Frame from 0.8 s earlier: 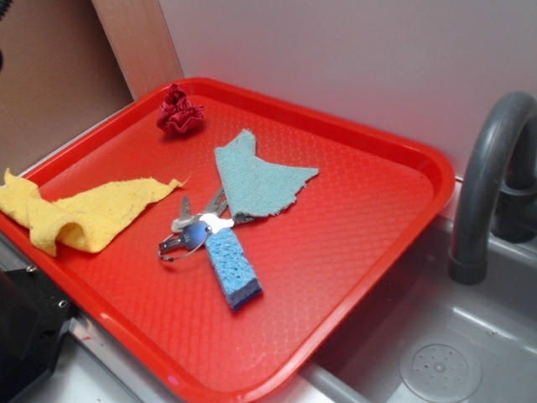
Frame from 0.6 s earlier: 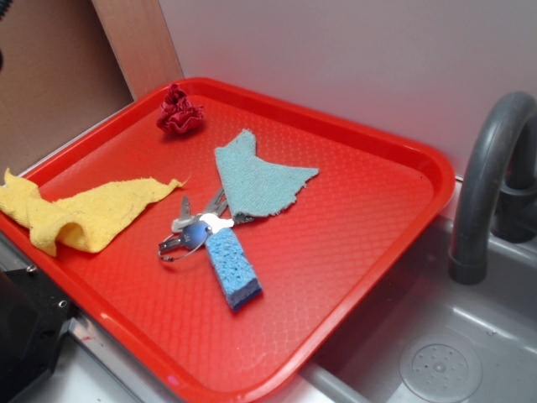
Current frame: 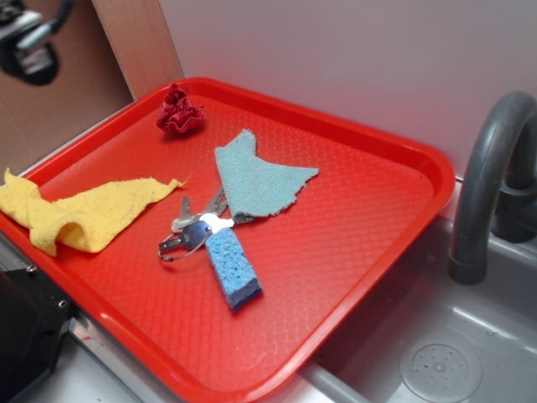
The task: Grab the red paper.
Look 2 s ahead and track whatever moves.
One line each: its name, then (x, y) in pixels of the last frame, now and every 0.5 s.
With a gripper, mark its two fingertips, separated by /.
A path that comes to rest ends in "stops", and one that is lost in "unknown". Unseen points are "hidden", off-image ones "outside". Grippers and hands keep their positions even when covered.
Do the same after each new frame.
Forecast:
crumpled red paper: (180, 113) (180, 113) (180, 113) (182, 108) (186, 104)
black robot gripper: (0, 87)/(35, 81) (56, 68)/(114, 62) (111, 92)/(164, 82) (153, 112)/(203, 103) (168, 113)/(208, 107)

